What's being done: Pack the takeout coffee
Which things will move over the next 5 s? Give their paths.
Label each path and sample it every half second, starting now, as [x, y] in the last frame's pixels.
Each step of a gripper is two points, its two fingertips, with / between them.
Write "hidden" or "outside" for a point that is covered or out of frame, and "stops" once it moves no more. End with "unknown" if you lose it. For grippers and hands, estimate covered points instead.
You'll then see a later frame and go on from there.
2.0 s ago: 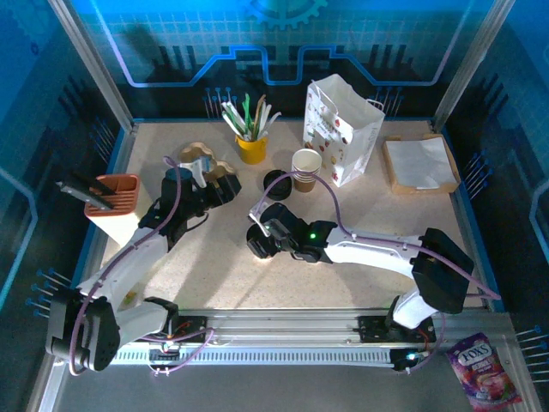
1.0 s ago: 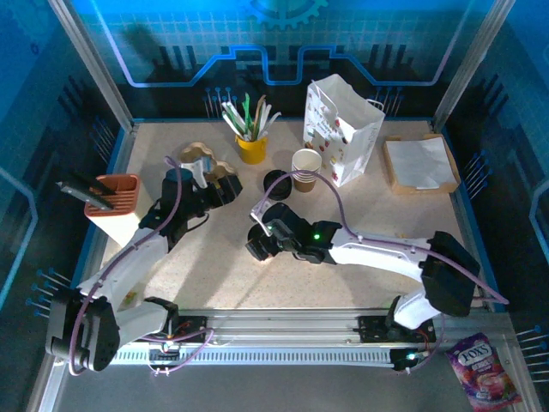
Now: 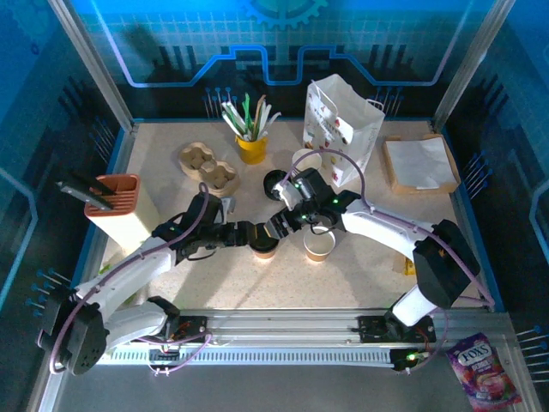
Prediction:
robot's left gripper: [234, 235]/[254, 233] [236, 239]/[255, 238] [239, 239]/[257, 238] [238, 233]/[256, 231] [239, 234]/[257, 232] [239, 234]/[257, 232] [238, 214]/[257, 210] [248, 189]/[266, 187] [256, 183]/[269, 184] [261, 183]/[266, 184] [261, 183]/[266, 183]
robot's right gripper: [268, 228]/[284, 216] [269, 230]/[284, 219] [269, 231]/[282, 222] [269, 229]/[284, 219] [275, 236]/[289, 225] [273, 235]/[286, 225] [269, 215]/[284, 204] [295, 198]/[317, 188] [298, 200]/[321, 190] [297, 202]/[320, 193] [296, 205]/[318, 196]

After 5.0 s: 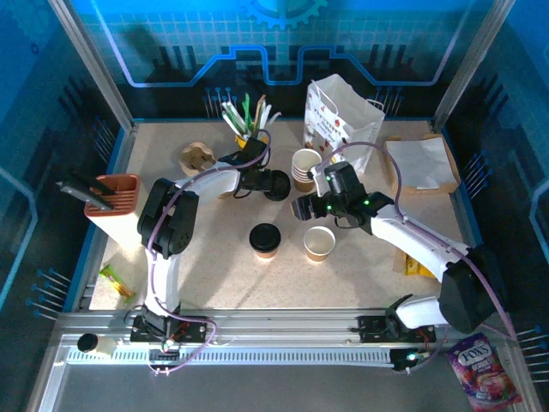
black cup lid: [277, 184] [276, 183] [275, 183] [275, 182] [273, 180] [269, 176] [270, 169] [271, 162] [272, 156] stops
robot's left gripper: [261, 183]/[266, 183] [261, 182]/[266, 183] [261, 182]/[265, 182] [262, 180]/[265, 181] [261, 177]/[264, 177] [247, 175]/[249, 175] [255, 156]/[256, 156] [263, 152]/[264, 152] [266, 150]/[267, 151] stops
robot's right gripper: [296, 205]/[318, 196] [295, 207]/[317, 198] [294, 210]/[315, 202] [294, 210]/[315, 202] [294, 211]/[315, 202] [310, 184]/[332, 179] [299, 143]/[308, 151] [281, 140]/[282, 153] [275, 141]/[273, 154] stops

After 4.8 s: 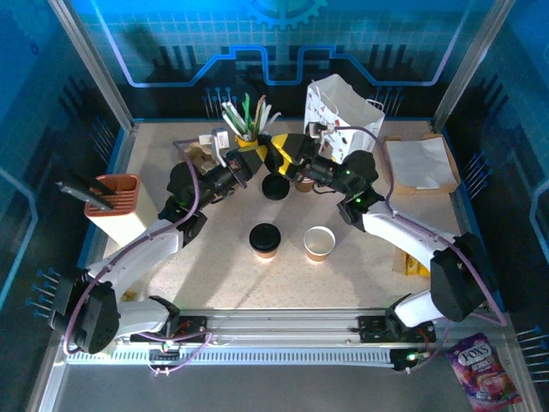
black cup lid: [270, 154] [281, 157] [292, 160] [303, 168] [310, 199] [318, 230] [319, 236] stops
robot's left gripper: [264, 147]/[265, 147] [263, 146]/[265, 147] [259, 148]/[267, 150] [252, 169]/[267, 170] [260, 187]/[278, 188] [259, 190]/[278, 191] [259, 190]/[279, 191] [260, 190]/[280, 191] [260, 190]/[280, 191] [260, 190]/[280, 191] [267, 197]/[288, 201]
robot's right gripper: [273, 141]/[269, 154] [273, 142]/[269, 152] [279, 138]/[275, 147] [306, 160]/[311, 166] [309, 216]/[327, 210] [311, 234]/[328, 225] [310, 234]/[328, 225] [309, 235]/[329, 224] [308, 236]/[329, 225] [309, 237]/[330, 226] [316, 233]/[338, 222]

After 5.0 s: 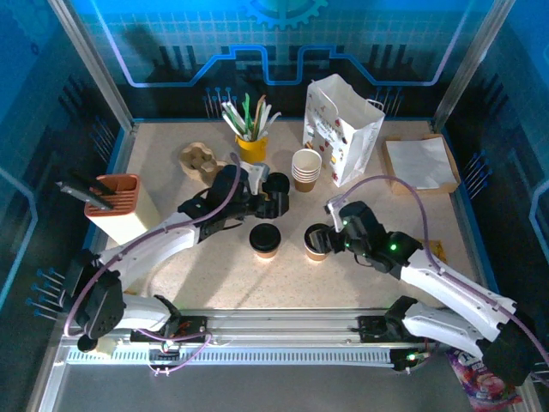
robot's left gripper: [267, 196]/[288, 200] [291, 208]/[311, 221] [295, 218]/[314, 234] [295, 220]/[313, 236] [292, 222]/[310, 239] [293, 222]/[310, 238] [293, 219]/[312, 234] [296, 221]/[314, 235] [294, 221]/[312, 234] [294, 219]/[312, 231] [295, 225]/[312, 239]
robot's right gripper: [316, 233]/[338, 222] [328, 228]/[348, 225] [329, 230]/[348, 229] [330, 235]/[347, 235] [329, 235]/[345, 236] [328, 234]/[342, 235] [329, 233]/[343, 234] [327, 240]/[341, 242] [325, 239]/[337, 240] [323, 228]/[336, 230] [323, 230]/[334, 231]

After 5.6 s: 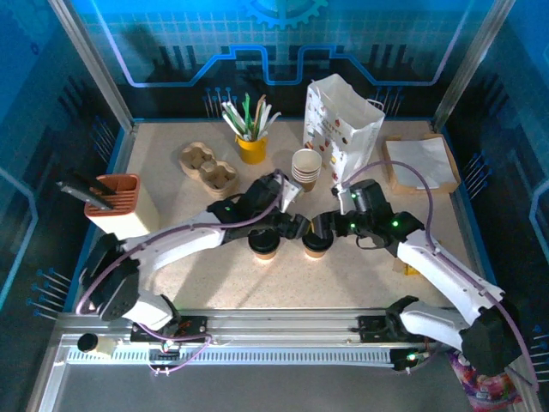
brown paper cup: [264, 244] [264, 244] [264, 244] [265, 244] [265, 244] [265, 243] [264, 243] [243, 229] [219, 214] stops
black cup lid: [264, 239] [264, 239] [264, 239] [265, 239] [265, 239] [264, 238] [263, 238] [243, 223] [218, 208] stops
brown paper cup: [317, 241] [317, 241] [317, 241] [317, 241] [320, 236] [322, 233] [322, 231] [330, 223] [341, 215] stops
black cup lid: [317, 237] [317, 237] [317, 237] [317, 236] [320, 231] [323, 227] [323, 226] [331, 218] [342, 209] stops
robot's left gripper: [286, 209]/[306, 222] [244, 217]/[268, 224] [242, 219]/[266, 227] [242, 224]/[265, 232] [249, 234]/[272, 247] [251, 234]/[273, 248] [251, 233]/[270, 245] [223, 213]/[244, 217] [204, 211]/[226, 211] stops
robot's right gripper: [315, 223]/[336, 218] [307, 241]/[332, 227] [306, 241]/[328, 228] [308, 241]/[327, 229] [314, 233]/[332, 223] [314, 230]/[332, 221] [315, 229]/[333, 220] [323, 217]/[342, 211] [334, 209]/[354, 205] stops

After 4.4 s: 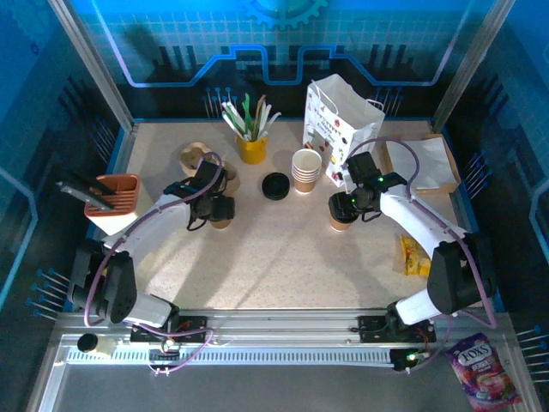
white printed paper bag: [341, 130] [341, 130] [341, 130] [341, 130] [341, 130] [341, 130] [341, 130] [341, 130] [340, 130] [336, 129] [324, 135]
robot's left gripper: [204, 210]/[226, 210] [203, 209]/[228, 209] [202, 207]/[230, 207] [207, 189]/[235, 188] [221, 173]/[245, 172] [225, 176]/[248, 176] stops
robot's right gripper: [336, 209]/[355, 205] [334, 209]/[357, 205] [332, 203]/[356, 198] [332, 178]/[358, 172] [326, 124]/[348, 117] [325, 118]/[345, 109] [326, 115]/[342, 105] [327, 120]/[334, 116] [329, 119]/[332, 117] [337, 110]/[337, 110] [356, 82]/[357, 81]

